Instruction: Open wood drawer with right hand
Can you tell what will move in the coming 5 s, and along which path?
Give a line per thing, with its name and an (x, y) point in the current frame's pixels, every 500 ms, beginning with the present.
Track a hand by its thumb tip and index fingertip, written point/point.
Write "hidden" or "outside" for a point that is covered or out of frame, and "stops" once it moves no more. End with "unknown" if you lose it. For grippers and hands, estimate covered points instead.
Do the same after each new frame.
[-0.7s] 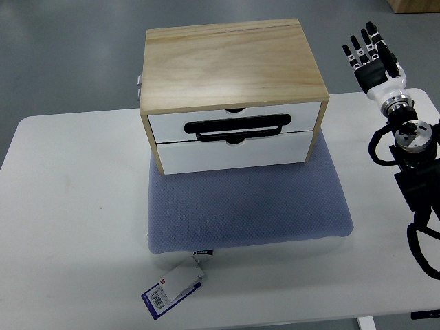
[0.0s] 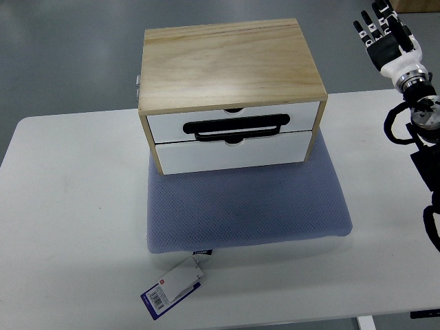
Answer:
white-fronted wooden drawer with black handle: (234, 120) (234, 120) (234, 120) (234, 120) (234, 120) (234, 120) (234, 120) (235, 123) (235, 128) (237, 136) (239, 142)
black and white robot hand: (381, 0)/(375, 4) (324, 46)/(309, 31) (268, 92)/(243, 57) (232, 130)/(200, 87) (225, 159)/(191, 124) (232, 167)/(200, 133) (239, 171)/(210, 134) (242, 176)/(213, 140) (243, 184)/(212, 147) (240, 196)/(206, 161) (244, 209)/(205, 176)

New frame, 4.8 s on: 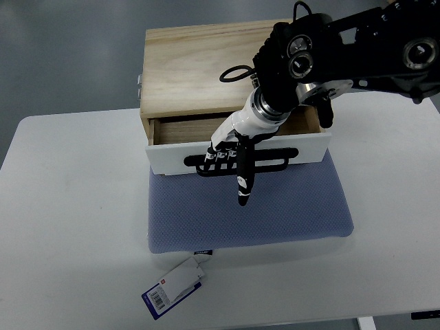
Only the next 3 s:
white-fronted wooden drawer with black handle: (238, 140) (240, 145) (241, 149) stops
black and white robot hand: (242, 204)/(206, 171) (247, 215)/(205, 183) (252, 226)/(205, 195) (237, 171)/(187, 135) outside outside (373, 10)/(362, 21)

